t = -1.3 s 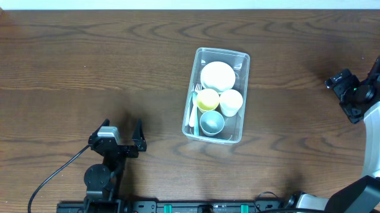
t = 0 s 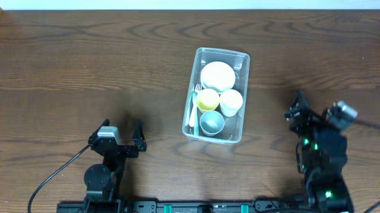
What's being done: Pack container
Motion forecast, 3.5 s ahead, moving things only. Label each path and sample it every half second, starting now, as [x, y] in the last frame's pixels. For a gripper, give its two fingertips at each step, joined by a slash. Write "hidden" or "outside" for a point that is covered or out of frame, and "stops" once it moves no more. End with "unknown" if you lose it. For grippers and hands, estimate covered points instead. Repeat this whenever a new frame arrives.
robot's right gripper: [296, 90]/[322, 106] [283, 114]/[310, 121] [279, 118]/[310, 121] stops

